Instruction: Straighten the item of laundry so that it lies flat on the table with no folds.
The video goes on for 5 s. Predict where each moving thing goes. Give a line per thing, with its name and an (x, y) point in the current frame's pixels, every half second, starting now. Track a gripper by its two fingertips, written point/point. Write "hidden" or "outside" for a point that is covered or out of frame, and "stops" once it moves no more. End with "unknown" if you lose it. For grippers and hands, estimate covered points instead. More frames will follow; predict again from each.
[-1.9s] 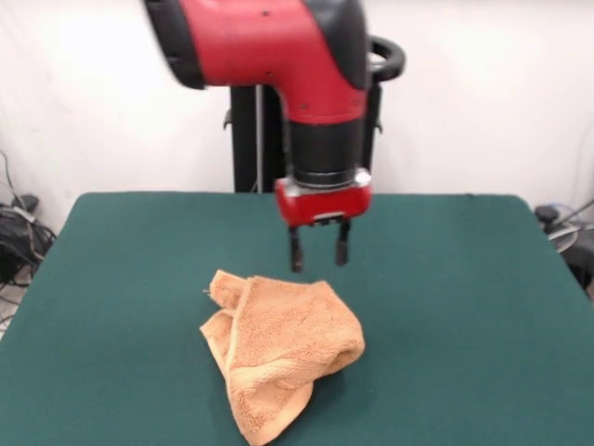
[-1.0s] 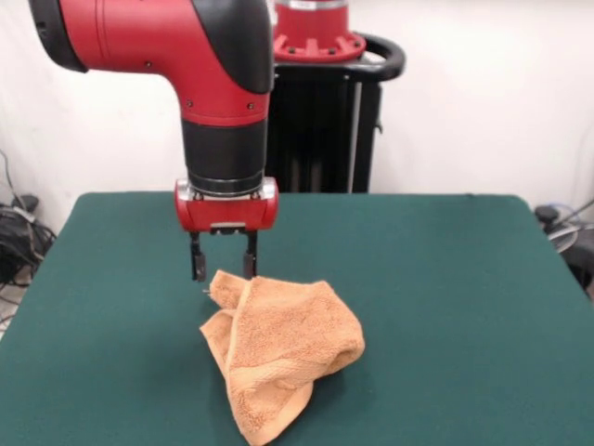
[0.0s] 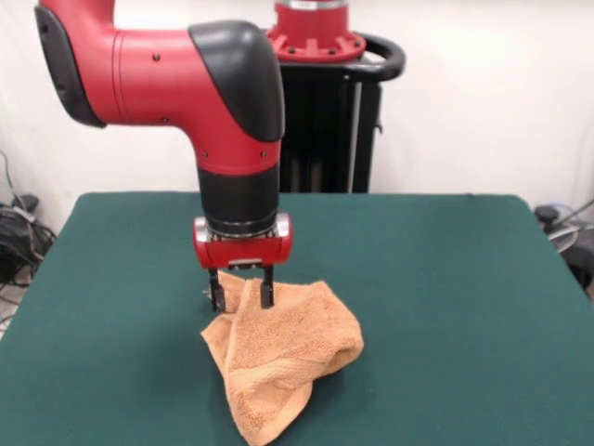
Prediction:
orange towel: (279, 348) (279, 352) (287, 351) (308, 349) (323, 340) (332, 323) (334, 314) (333, 318) (332, 321) stops
robot gripper: (219, 311)/(267, 307) (221, 323)/(267, 317) (235, 320)/(283, 314) (266, 313)/(313, 307) (300, 303)/(345, 297) (334, 281)/(377, 277) (367, 258)/(403, 258) (375, 251)/(394, 250) (365, 249)/(399, 247) (356, 249)/(398, 247) (306, 241)/(351, 241)

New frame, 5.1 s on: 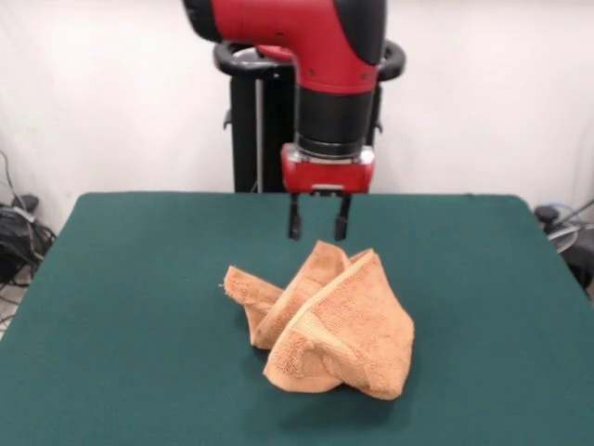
robot gripper: (294, 239)/(340, 240) (270, 241)/(318, 242) (290, 247)/(338, 247) (321, 259)/(370, 255) (324, 267)/(373, 258) (316, 265)/(365, 252) (291, 237)/(339, 225) (269, 209)/(315, 200) (286, 212)/(329, 202) (312, 218)/(351, 206) (316, 233)/(355, 220)

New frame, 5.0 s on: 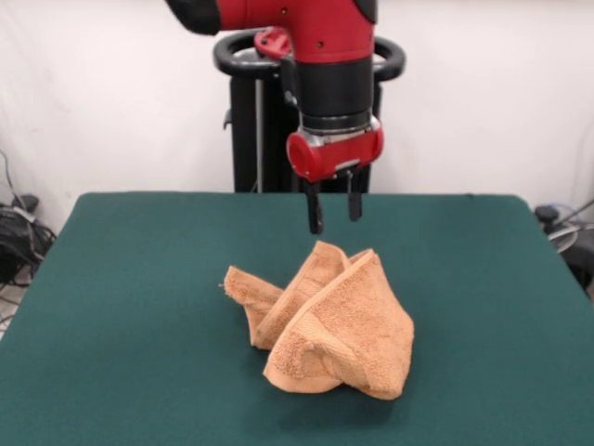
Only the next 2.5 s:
robot gripper: (316, 233)/(355, 220) (320, 255)/(360, 240) (326, 267)/(365, 252) (324, 279)/(363, 263) (314, 295)/(351, 279) (301, 297)/(340, 280)

